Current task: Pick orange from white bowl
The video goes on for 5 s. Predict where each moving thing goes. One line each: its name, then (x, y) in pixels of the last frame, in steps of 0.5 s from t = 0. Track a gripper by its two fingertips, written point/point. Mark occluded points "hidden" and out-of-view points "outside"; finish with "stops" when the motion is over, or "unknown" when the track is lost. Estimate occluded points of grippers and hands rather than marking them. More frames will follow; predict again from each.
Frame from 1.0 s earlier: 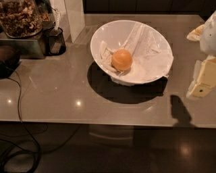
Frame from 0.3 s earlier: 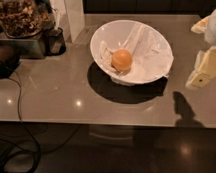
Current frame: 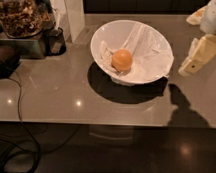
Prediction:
robot gripper: (182, 73)/(188, 20) (178, 69)/(184, 20) (168, 65)/(173, 26) (156, 61)/(159, 36) (144, 58)/(145, 46) (137, 63)/(139, 45) (129, 69)/(132, 45) (124, 70)/(127, 48) (120, 71)/(124, 50) (118, 70)/(122, 51) (118, 70)/(122, 53)

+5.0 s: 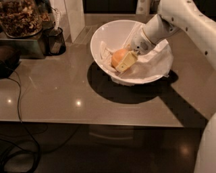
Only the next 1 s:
orange: (122, 60) (132, 55) (149, 42)
robot gripper: (118, 70)/(122, 53) (128, 65)/(132, 48) (142, 55)/(146, 36)

